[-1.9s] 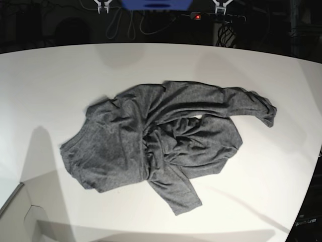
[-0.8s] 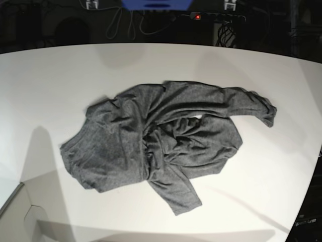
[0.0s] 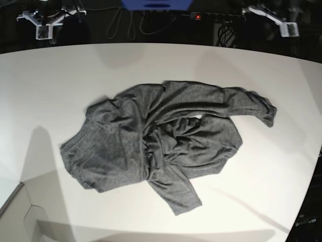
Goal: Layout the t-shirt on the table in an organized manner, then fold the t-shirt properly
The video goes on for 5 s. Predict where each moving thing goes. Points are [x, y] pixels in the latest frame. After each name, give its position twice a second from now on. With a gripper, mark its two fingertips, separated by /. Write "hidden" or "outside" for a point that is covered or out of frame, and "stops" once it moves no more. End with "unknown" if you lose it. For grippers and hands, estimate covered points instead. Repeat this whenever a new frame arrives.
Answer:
grey long-sleeved t-shirt: [161, 137] [161, 137] [161, 137] [159, 137] [151, 134] [139, 128] [127, 122] [118, 117] [118, 117] [118, 117] [121, 117]
robot's left gripper: [264, 35]/[264, 35] [279, 60]/[279, 60] [286, 81]/[286, 81] [292, 91]/[292, 91] [295, 106]/[295, 106] [288, 126]/[287, 126] [258, 126]/[249, 133] [216, 137]/[206, 142] [215, 153]/[204, 157] [214, 144]/[204, 149] [211, 150]/[210, 151]
robot's right gripper: [55, 38]/[54, 39] [61, 65]/[54, 65] [92, 118]/[74, 117] [100, 110]/[85, 110] [60, 96]/[59, 96] [21, 92]/[20, 92] [17, 84]/[16, 83] [24, 85]/[19, 82] stops

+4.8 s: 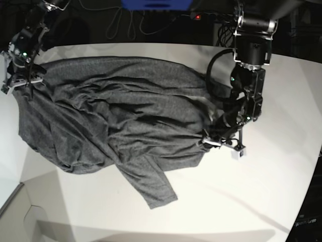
grey long-sleeved t-shirt: [118, 117] [125, 116] [137, 116] [149, 117] [159, 117] [158, 117] [157, 116] [148, 114] [135, 110] stops
robot's left gripper: [207, 145]/[204, 147] [244, 154]/[243, 154] [287, 128]/[287, 128] [277, 109]/[276, 109] [278, 109]/[277, 110] [278, 110]/[277, 110] [278, 110]/[278, 110] [260, 114]/[260, 115] [253, 113]/[252, 114] [252, 116]/[251, 116] [255, 113]/[253, 114]
robot's right gripper: [24, 83]/[20, 79] [24, 83]/[20, 80] [18, 81]/[17, 80] [30, 79]/[29, 79] [82, 82]/[72, 80] [99, 76]/[85, 75] [93, 79]/[91, 79] [38, 72]/[37, 72] [25, 84]/[24, 83] [32, 92]/[31, 91] [32, 94]/[31, 93]

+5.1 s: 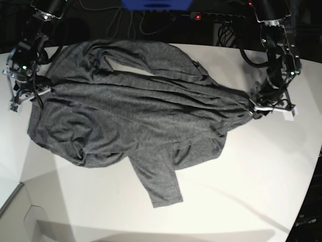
grey long-sleeved t-shirt: [137, 110] [137, 110] [137, 110] [144, 115] [172, 120] [176, 121] stops
robot's left gripper: [259, 113]/[254, 117] [267, 140]/[258, 149] [184, 164]/[171, 166] [228, 164]/[216, 166] [277, 149]/[266, 155] [286, 161]/[275, 169] [265, 157]/[254, 164] [265, 177]/[254, 185] [258, 176]/[247, 182] [259, 166]/[248, 172] [258, 162]/[257, 162]
robot's right gripper: [32, 94]/[31, 93] [30, 96]/[24, 94] [32, 98]/[21, 93] [31, 100]/[20, 96] [33, 104]/[22, 99] [48, 116]/[36, 113] [60, 119]/[47, 117] [60, 113]/[47, 111] [61, 109]/[48, 107] [61, 106]/[48, 105] [58, 104]/[45, 103]

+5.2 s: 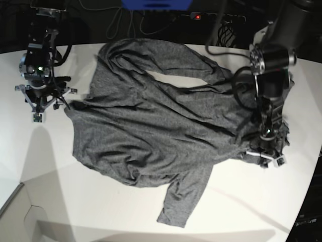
grey long-sleeved t-shirt: [176, 121] [176, 121] [176, 121] [175, 121] [173, 122] [169, 125] [167, 127] [166, 126] [165, 127] [164, 122] [164, 116]
robot's left gripper: [263, 159]/[262, 159] [271, 155]/[270, 156] [272, 156]/[272, 157] [272, 157]/[272, 157] [282, 180]/[282, 180] [289, 194]/[288, 195] [293, 205]/[292, 205] [294, 221]/[293, 221] [293, 216]/[292, 217] [296, 191]/[296, 192] [303, 171]/[303, 172]
robot's right gripper: [57, 105]/[44, 103] [57, 136]/[43, 134] [79, 161]/[60, 156] [77, 157]/[60, 152] [60, 152]/[59, 151] [43, 149]/[42, 149] [37, 153]/[35, 152] [29, 160]/[28, 159] [30, 155]/[29, 154] [32, 146]/[31, 145] [33, 133]/[32, 133]

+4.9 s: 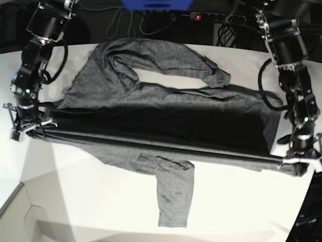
grey long-sleeved t-shirt: [164, 117] [165, 114] [164, 125] [164, 128] [164, 129] [164, 129] [165, 128] [167, 125] [170, 123] stops
robot's left gripper: [299, 176]/[298, 177] [309, 156]/[308, 156] [301, 197]/[300, 197] [278, 217]/[278, 217] [273, 214]/[259, 222] [261, 176]/[247, 183] [256, 144]/[243, 149] [275, 131]/[261, 135] [291, 162]/[276, 168] [252, 157]/[237, 161] [267, 139]/[252, 142]
robot's right gripper: [32, 134]/[31, 134] [33, 133]/[32, 132] [32, 153]/[31, 152] [35, 170]/[34, 170] [49, 178]/[36, 172] [55, 146]/[40, 142] [66, 118]/[54, 114] [73, 100]/[60, 98] [70, 110]/[55, 108] [88, 125]/[74, 124] [88, 127]/[76, 126]

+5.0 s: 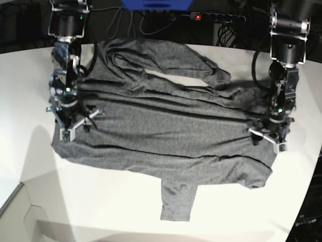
grey long-sleeved t-shirt: [170, 123] [172, 111] [172, 111] [172, 111] [173, 113] stops
robot's left gripper: [267, 139]/[252, 142] [283, 125]/[269, 130] [290, 158]/[275, 164] [209, 189]/[192, 191] [199, 182]/[183, 181] [194, 173]/[193, 173] [179, 206]/[178, 206] [179, 205]/[178, 205] [178, 205]/[176, 205] [182, 206]/[171, 205] [234, 181]/[224, 182]
robot's right gripper: [88, 127]/[76, 126] [89, 103]/[75, 103] [82, 116]/[68, 116] [83, 104]/[68, 104] [83, 103]/[69, 104] [84, 104]/[69, 104] [87, 97]/[73, 97] [127, 111]/[112, 113] [166, 122]/[155, 125] [172, 104]/[161, 108] [162, 86]/[151, 91]

